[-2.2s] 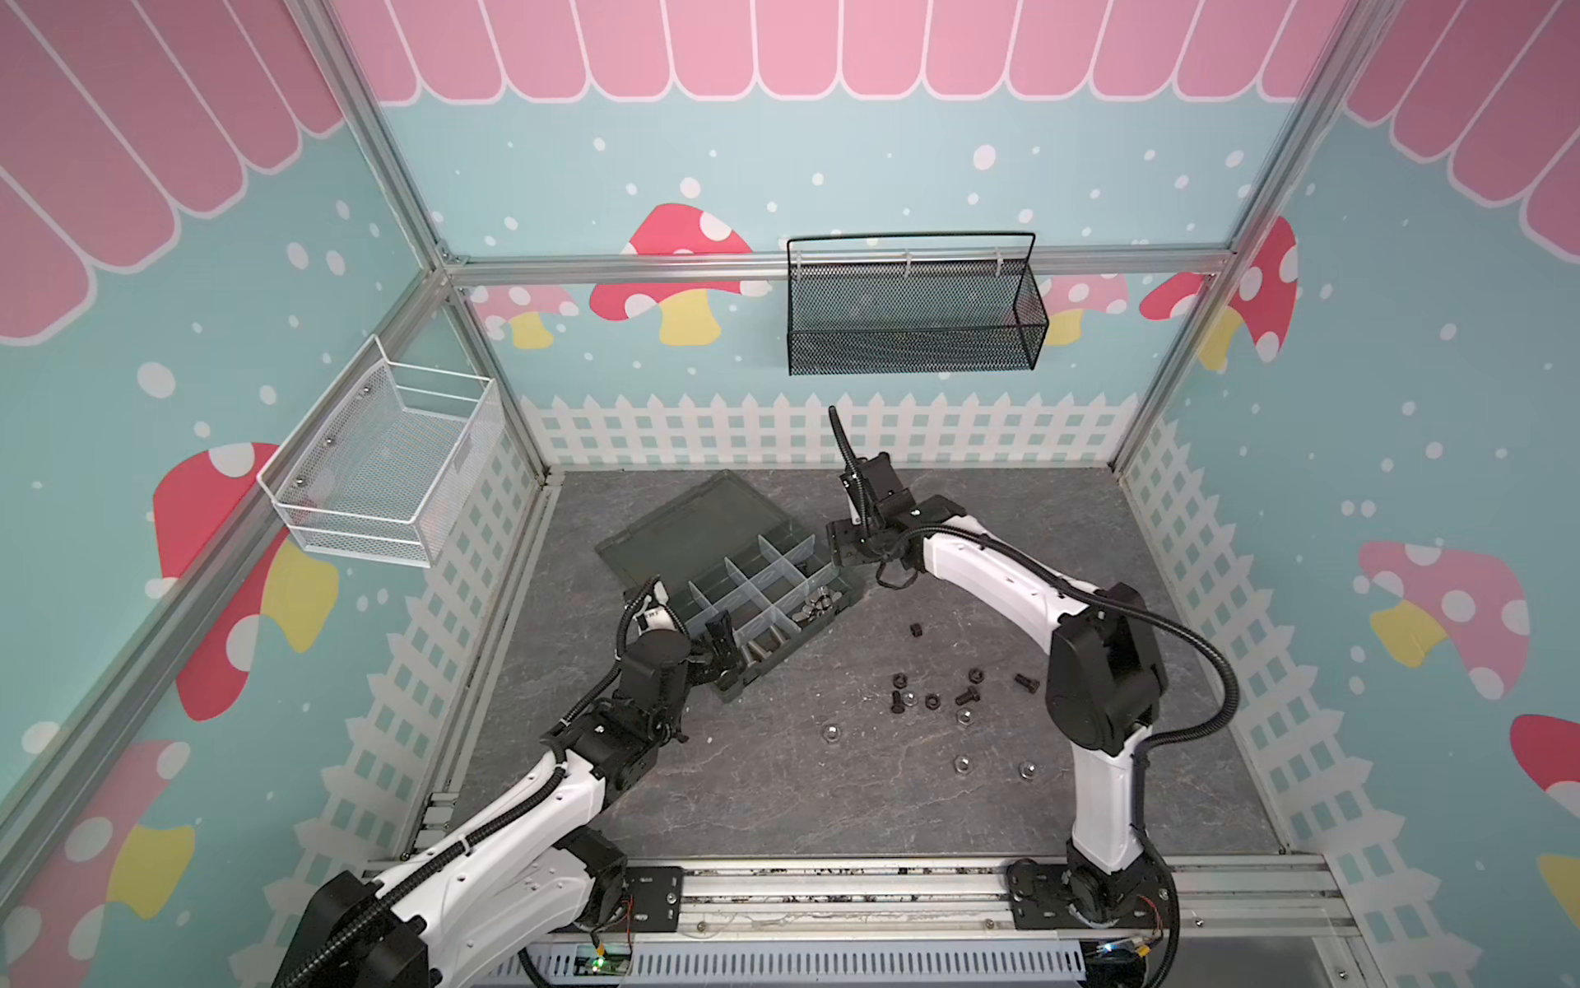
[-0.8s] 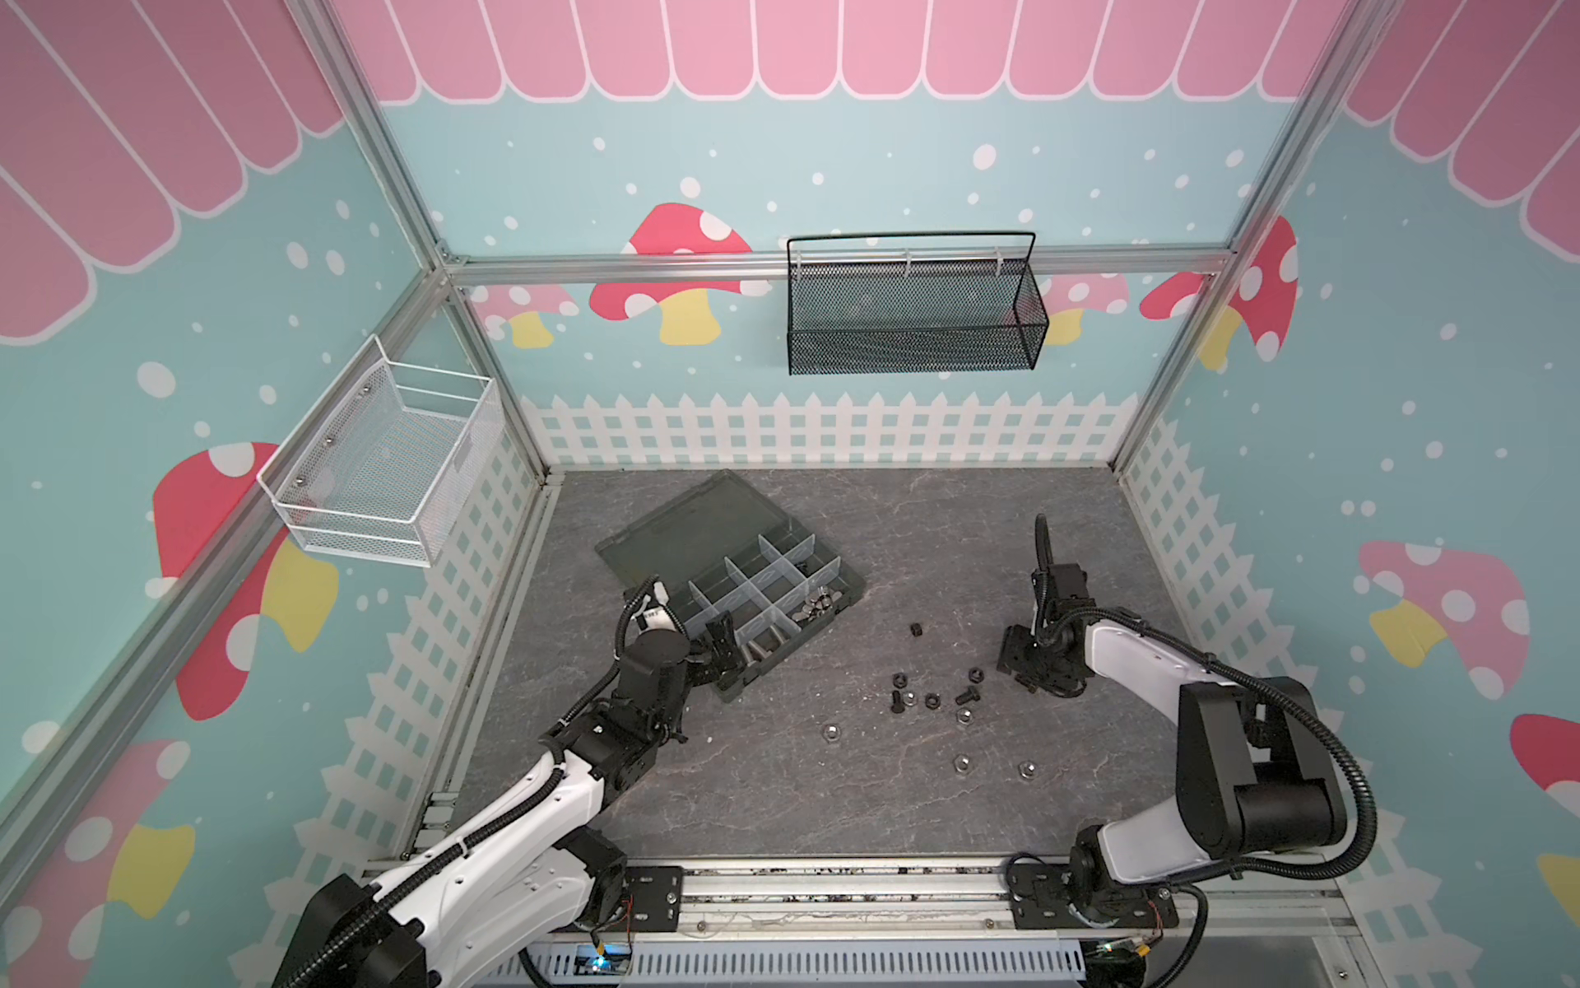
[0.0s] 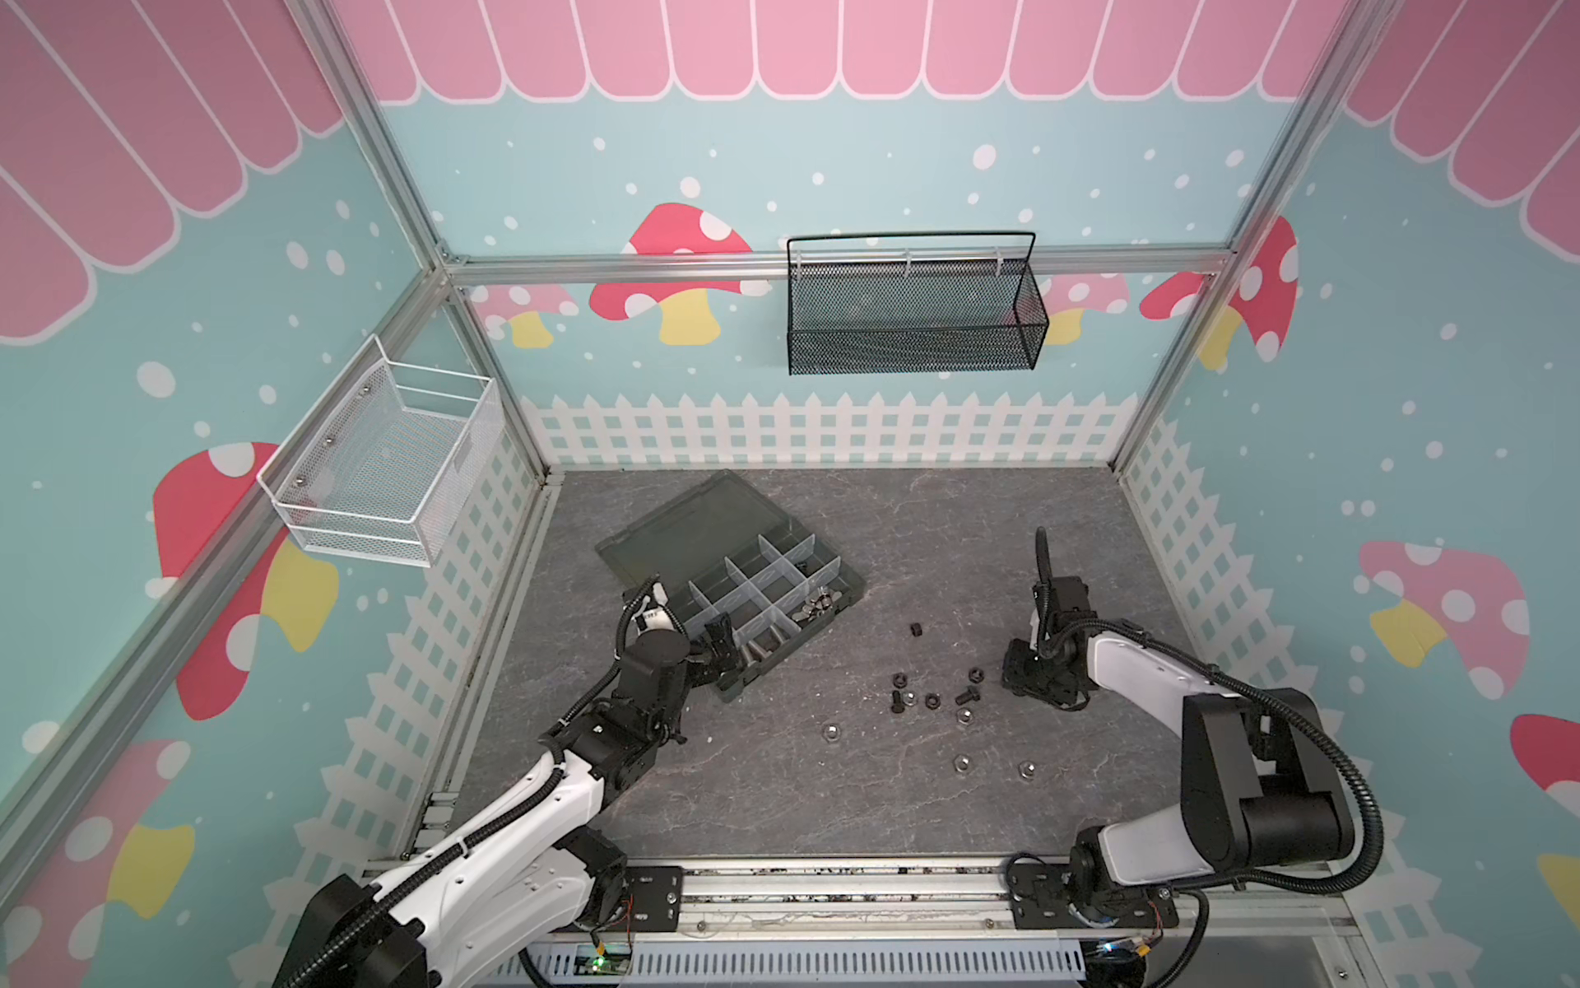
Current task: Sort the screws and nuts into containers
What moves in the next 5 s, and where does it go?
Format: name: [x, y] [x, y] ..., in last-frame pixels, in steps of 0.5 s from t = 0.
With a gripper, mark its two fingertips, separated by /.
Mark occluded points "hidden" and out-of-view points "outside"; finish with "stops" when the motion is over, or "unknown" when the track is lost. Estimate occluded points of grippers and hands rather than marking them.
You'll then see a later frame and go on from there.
right gripper: [1015, 662]/[1007, 684] [1012, 669]/[1007, 684] [1002, 667]/[997, 682] [959, 615]/[956, 630] [885, 572]/[887, 586] [827, 546]/[829, 561] [813, 550]/[817, 565] [805, 541]/[812, 566] [815, 537]/[823, 564] [868, 589]/[876, 618] [918, 649]/[919, 678]

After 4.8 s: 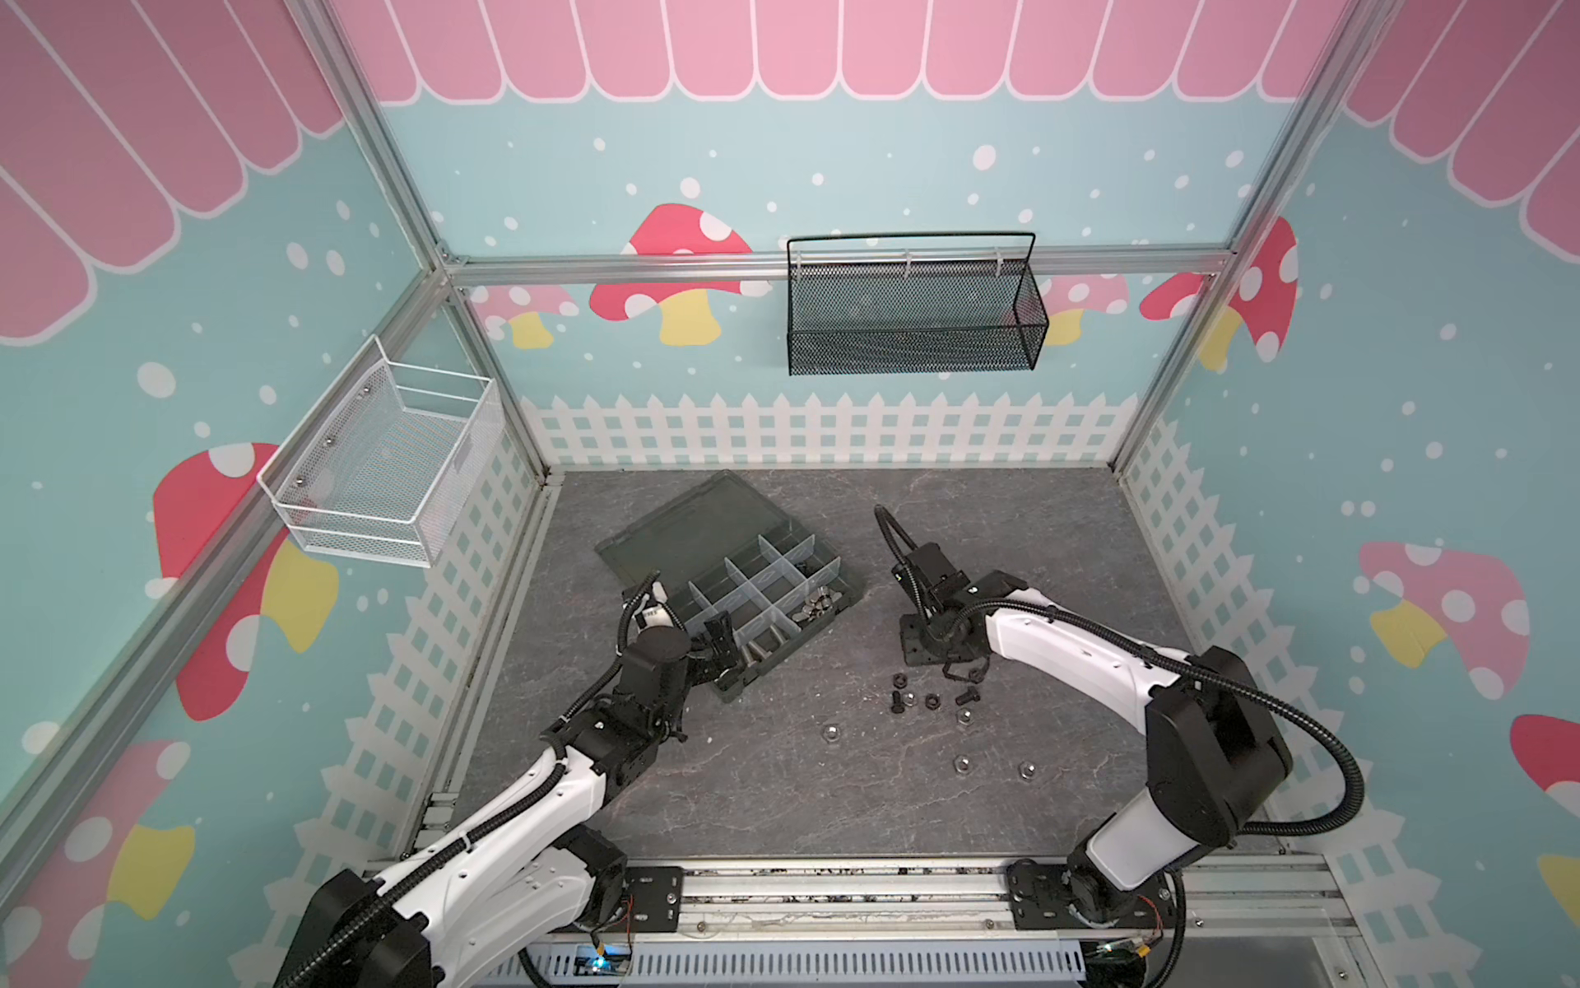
right gripper: [904, 632]/[908, 662] [939, 673]/[936, 703] [960, 684]/[953, 711] [955, 678]/[950, 702] [950, 672]/[948, 694] [949, 672]/[948, 692] [946, 674]/[946, 692] [945, 676]/[945, 693] [935, 665]/[935, 683] [871, 599]/[874, 615] [819, 545]/[824, 561]

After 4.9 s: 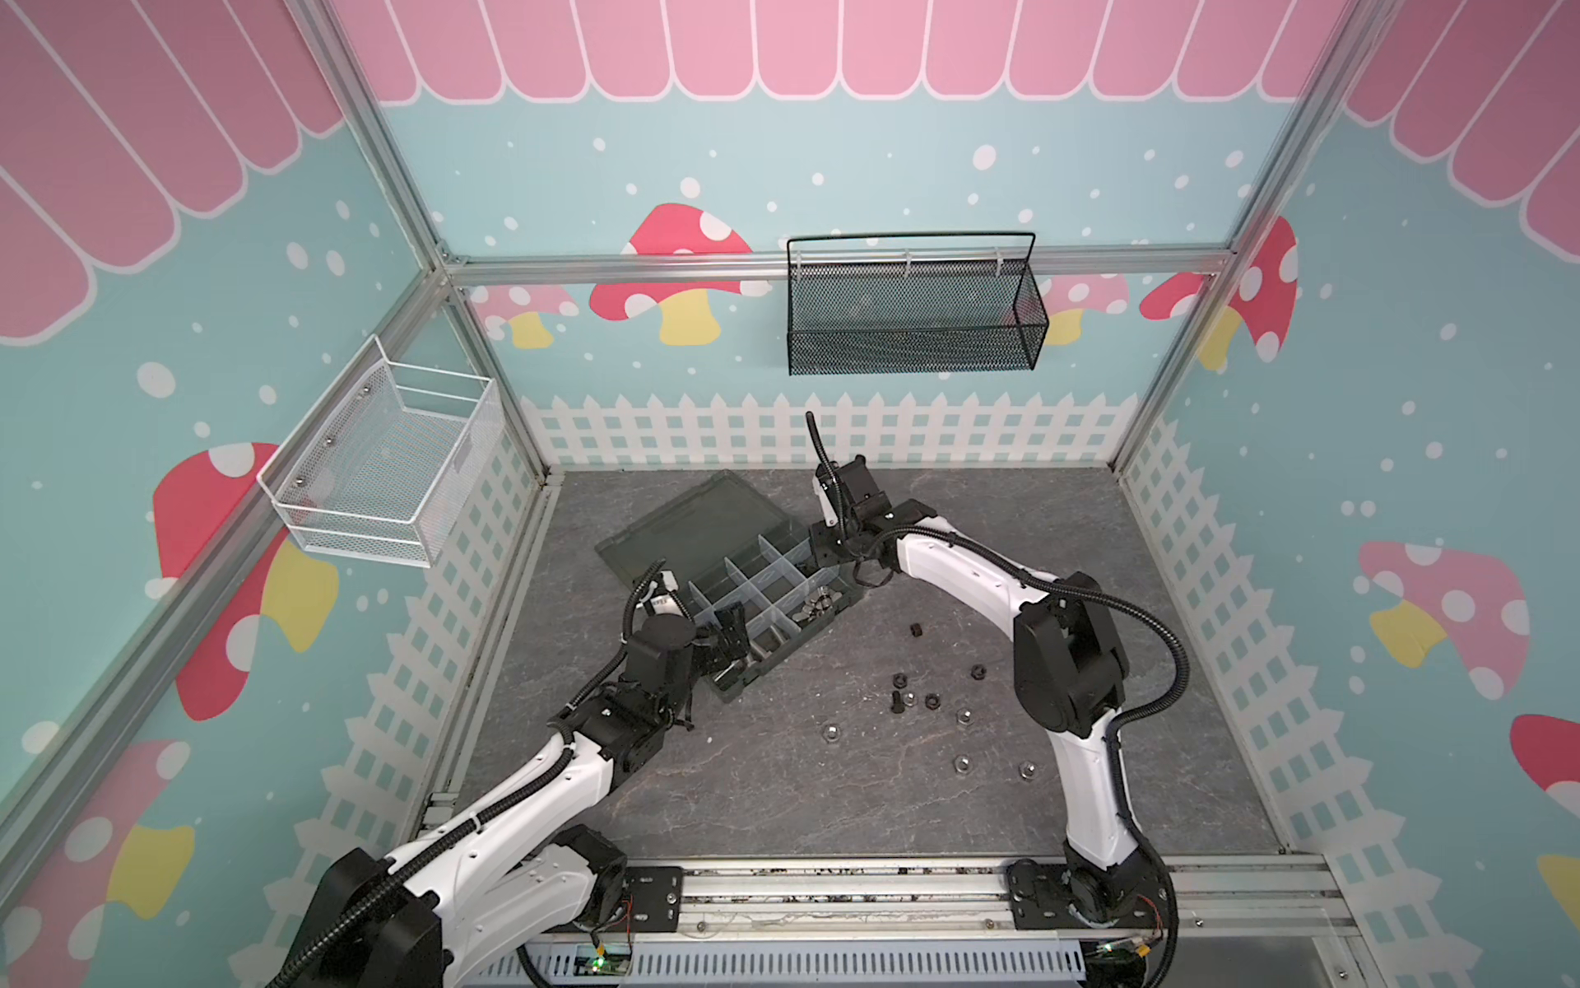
right gripper: [820, 546]/[825, 561] [815, 543]/[822, 563] [809, 540]/[818, 565] [841, 567]/[850, 595] [888, 624]/[892, 655] [896, 669]/[899, 701] [886, 682]/[892, 711] [881, 694]/[889, 716] [878, 692]/[883, 709] [861, 660]/[866, 677] [831, 596]/[836, 613]

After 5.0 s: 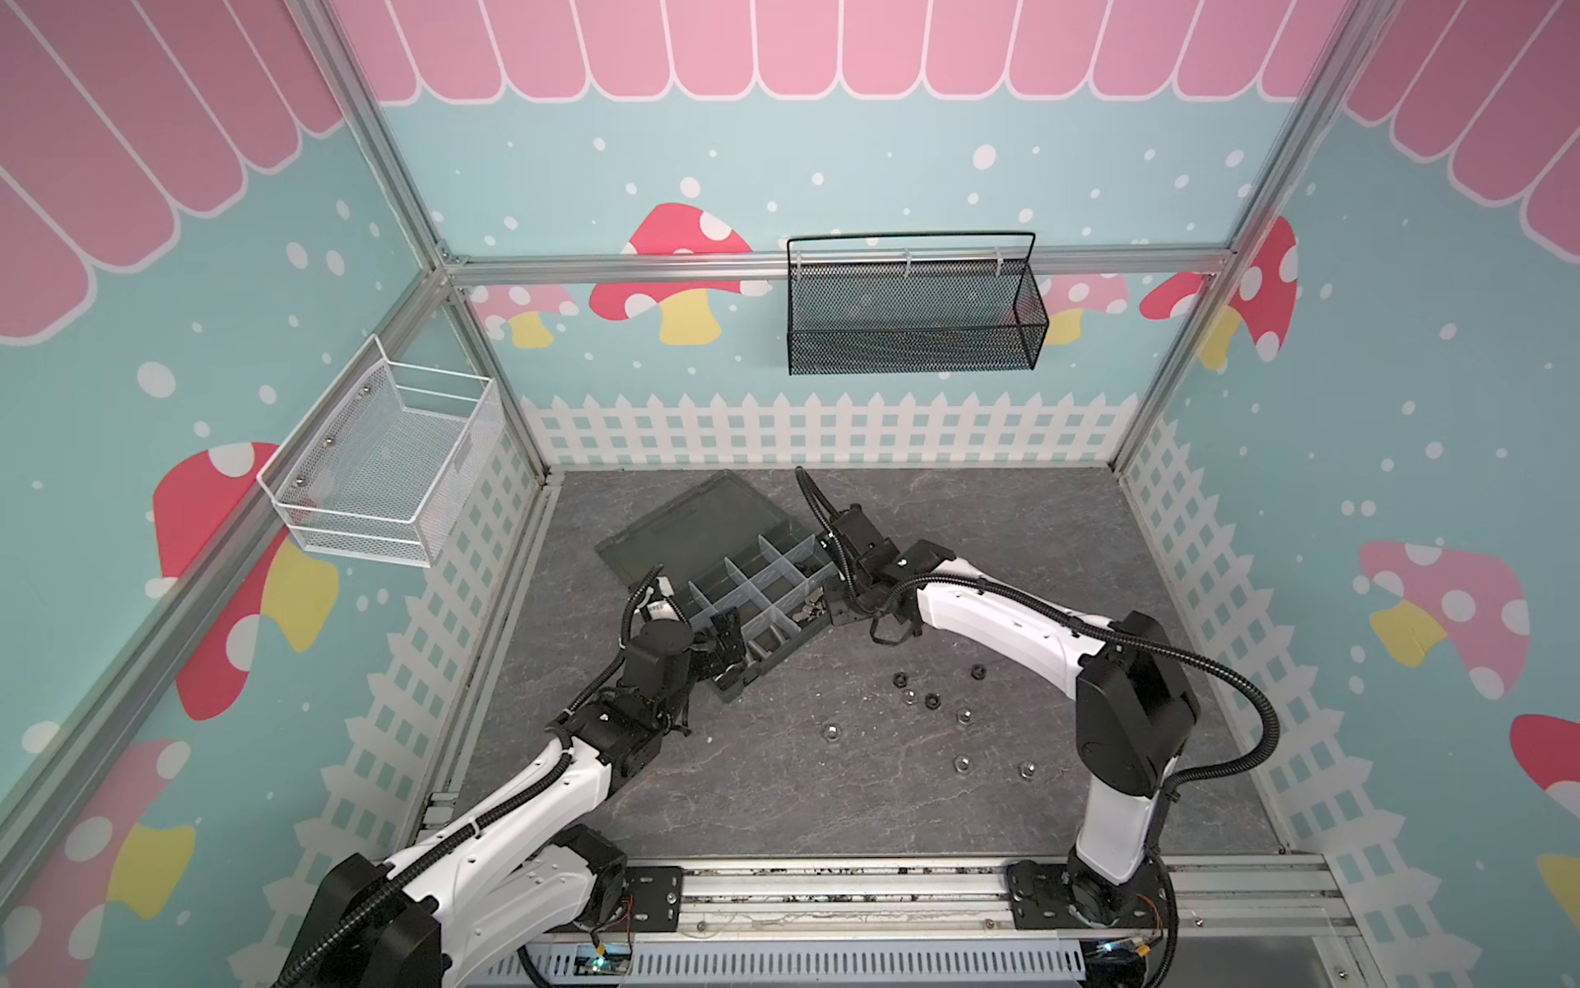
left gripper: [731, 617]/[743, 662] [729, 617]/[742, 662] [728, 617]/[741, 662] [752, 632]/[756, 674] [778, 647]/[773, 688] [807, 667]/[795, 706] [848, 713]/[832, 749] [851, 727]/[836, 754] [845, 730]/[836, 746] [844, 727]/[837, 740] [839, 670]/[831, 682]
right gripper: [832, 598]/[837, 615] [816, 572]/[822, 588] [802, 549]/[810, 567] [828, 549]/[834, 572] [855, 550]/[861, 577] [888, 555]/[892, 585] [944, 578]/[939, 611] [959, 584]/[952, 617] stops

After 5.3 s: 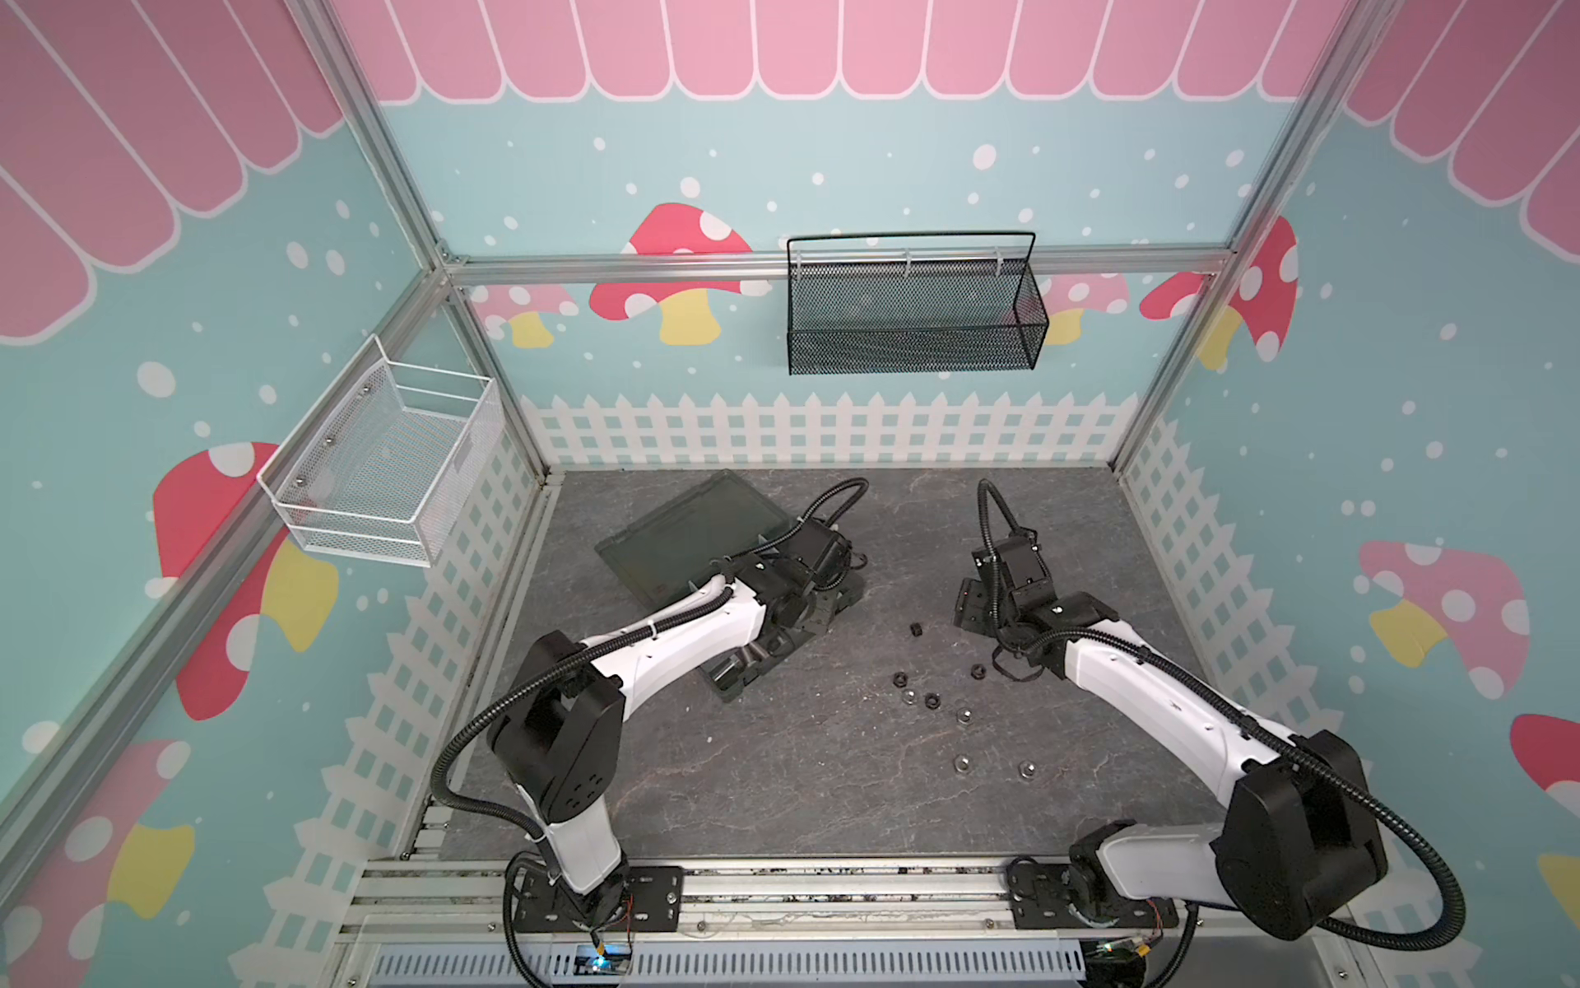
left gripper: [832, 603]/[825, 615] [785, 580]/[778, 590] [797, 580]/[786, 595] [808, 580]/[794, 600] [839, 601]/[825, 631] [858, 622]/[847, 660] [845, 622]/[838, 662] [841, 620]/[834, 661] [827, 621]/[824, 660] [790, 624]/[794, 664] [775, 625]/[783, 667]
right gripper: [965, 590]/[958, 625] [970, 605]/[960, 640] [970, 606]/[962, 642] [970, 607]/[963, 644] [970, 646]/[963, 680] [968, 687]/[961, 718] [958, 700]/[954, 725] [949, 701]/[949, 720] [926, 680]/[927, 695] [854, 599]/[858, 614] [790, 569]/[796, 584]

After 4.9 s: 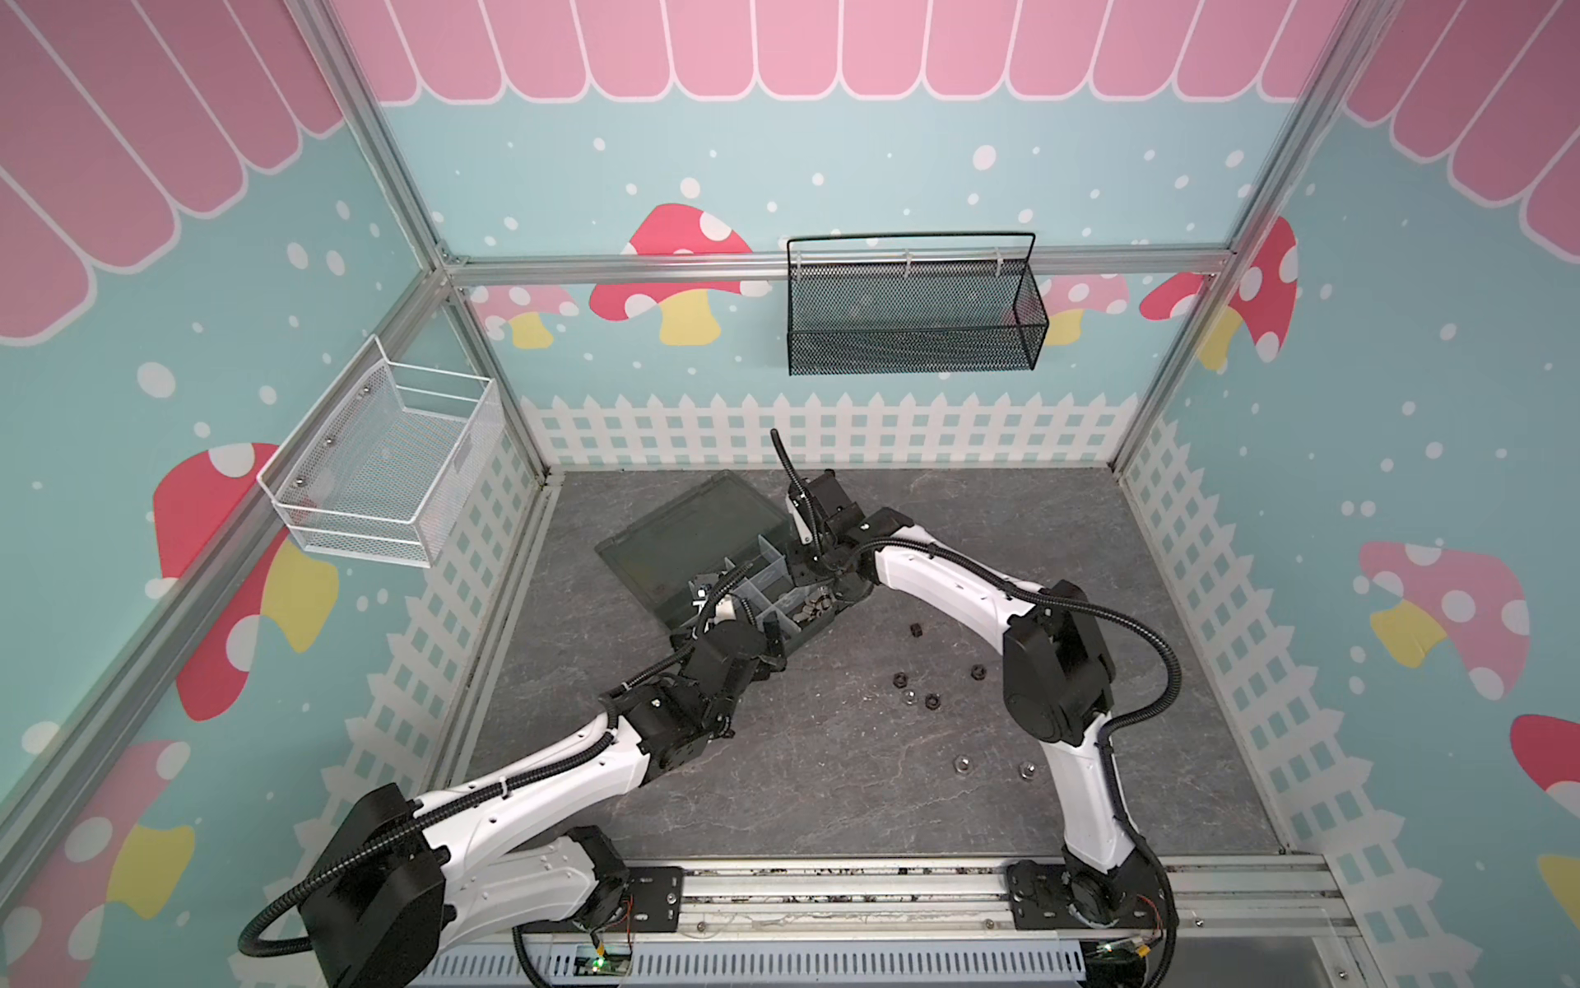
left gripper: [775, 625]/[783, 667] [775, 625]/[783, 667] [775, 625]/[783, 667] [808, 630]/[808, 671] [880, 650]/[868, 689] [916, 686]/[898, 719] [928, 701]/[908, 729] [928, 699]/[911, 724] [923, 699]/[911, 716] [916, 704]/[906, 716] [894, 716]/[884, 729]
right gripper: [795, 568]/[800, 583] [770, 571]/[780, 588] [778, 566]/[790, 590] [865, 569]/[871, 599] [952, 602]/[948, 635] [986, 605]/[976, 643] stops

